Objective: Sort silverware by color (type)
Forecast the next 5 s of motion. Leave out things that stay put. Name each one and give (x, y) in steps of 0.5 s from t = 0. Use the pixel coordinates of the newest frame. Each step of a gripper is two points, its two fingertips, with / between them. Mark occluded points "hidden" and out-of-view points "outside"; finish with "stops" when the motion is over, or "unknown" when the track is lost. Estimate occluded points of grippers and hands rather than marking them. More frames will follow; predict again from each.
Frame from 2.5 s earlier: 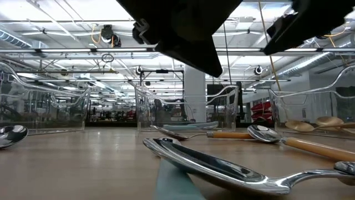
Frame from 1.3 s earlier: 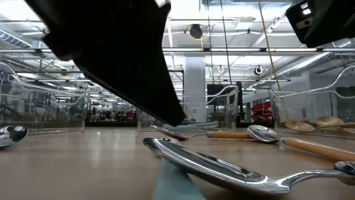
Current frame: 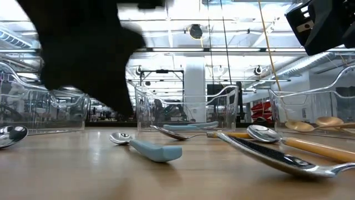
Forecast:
blue-handled spoon: (146, 147) (146, 147) (146, 147) (145, 147) (143, 147) (141, 147) (183, 93) (207, 58) (217, 54) (221, 52) (220, 52)
robot's left gripper: (125, 107)/(129, 114) (132, 88)/(124, 98) (155, 110)/(146, 122) (159, 137)/(134, 153) (142, 160)/(125, 167) (147, 165)/(145, 167) (186, 91)/(185, 92) (218, 59)/(218, 59) (238, 45)/(240, 45) stops
robot's right gripper: (347, 38)/(310, 48) (347, 37)/(311, 48) (348, 37)/(311, 48) (349, 37)/(312, 48) outside/(320, 50) (354, 43)/(315, 51) (336, 36)/(300, 40) (285, 29)/(268, 35) (264, 34)/(254, 39) (260, 27)/(252, 32) (253, 29)/(250, 32)

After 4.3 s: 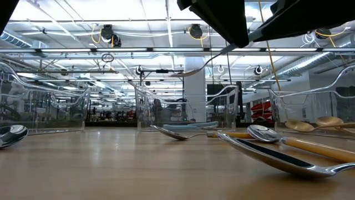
blue-handled spoon: (222, 52) (221, 52) (221, 61) (215, 57) (209, 60) (205, 69) (195, 88) (190, 111) (195, 125) stops
robot's left gripper: (240, 45)/(241, 45) (239, 45)/(240, 45) (233, 43)/(244, 43) (178, 9)/(187, 19) (274, 17)/(289, 17) (261, 75)/(270, 78) outside (152, 9)/(154, 4) (152, 11)/(154, 6) (150, 18)/(152, 13) (146, 30)/(148, 24)
robot's right gripper: (263, 31)/(253, 36) (254, 28)/(251, 30) (250, 38)/(248, 40) (238, 38)/(237, 39) (221, 42)/(221, 43) (219, 54)/(218, 55) (203, 71)/(203, 71) (198, 91)/(198, 91) (195, 86)/(196, 85) (217, 41)/(214, 45) (272, 50)/(262, 55)

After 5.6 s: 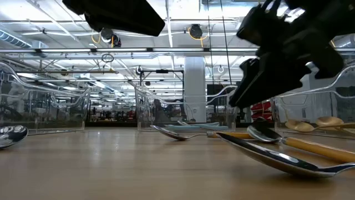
small wooden-handled spoon: (206, 134) (206, 134) (205, 122) (204, 113) hidden hidden hidden hidden hidden hidden (200, 6)
long wooden-handled spoon: (304, 144) (304, 144) (306, 140) (310, 138) (315, 141) (317, 143) stops
robot's left gripper: (162, 31)/(164, 27) (158, 37)/(161, 33) (160, 37)/(163, 33) (157, 20)/(163, 16) outside outside outside outside outside outside (197, 25)/(198, 19)
robot's right gripper: (236, 105)/(230, 104) (217, 134)/(213, 129) (216, 142)/(215, 141) (204, 84)/(204, 84) outside outside outside outside outside outside outside

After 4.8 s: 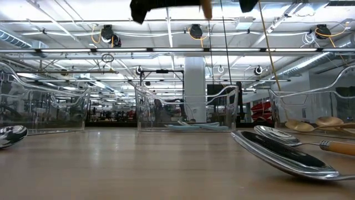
small wooden-handled spoon: (205, 3) (193, 11) (181, 19) (175, 20) (177, 14) (180, 14) (180, 13) (154, 19) (122, 26) (90, 33) (54, 48)
robot's left gripper: outside (186, 27)/(185, 18) (183, 26)/(181, 17) (183, 25)/(182, 16) (185, 22)/outside (171, 20)/(186, 3) (175, 22)/(188, 16) (183, 24)/(185, 23) (134, 10)/(135, 9) (68, 49)/(69, 48) (17, 55)/(18, 55)
robot's right gripper: outside outside outside outside outside outside outside outside outside/(219, 4) outside outside/(263, 8)

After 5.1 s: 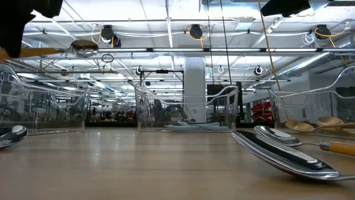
small wooden-handled spoon: (47, 51) (29, 106) (17, 128) stops
long wooden-handled spoon: (317, 143) (317, 143) (317, 143) (317, 143) (317, 143) (317, 143) (309, 141) (300, 139) (291, 74) (287, 23) (284, 10)
robot's left gripper: (11, 58)/(12, 58) outside outside (57, 60)/(60, 57) (99, 32)/(101, 28) (136, 6)/(138, 1) (165, 8)/(168, 4) (153, 5)/outside outside (163, 3)/outside (188, 11)/(193, 7)
robot's right gripper: outside/(263, 8) outside/(263, 8) outside/(263, 8) (285, 16)/(273, 29) (313, 39)/(295, 56) (322, 110)/(311, 108) (330, 151)/(321, 142) (313, 155)/(312, 153) (264, 77)/(264, 77) outside outside

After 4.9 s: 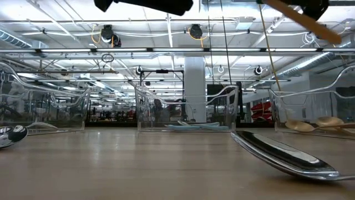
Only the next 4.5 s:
long wooden-handled spoon: (286, 11) (280, 8) (285, 7) (283, 8) (273, 11) (265, 21) (273, 39) (271, 37) (260, 33) (250, 26)
robot's left gripper: (186, 10)/(191, 6) outside (244, 24)/(277, 4) (262, 26)/(297, 3) (265, 26)/(292, 8) (274, 29)/(278, 27) (288, 60)/(292, 59) (289, 62)/(293, 60) (233, 48)/(265, 38) (222, 44)/(256, 34)
robot's right gripper: outside outside outside outside outside outside outside/(257, 10) (247, 14)/(244, 19) (242, 8)/(241, 11) outside

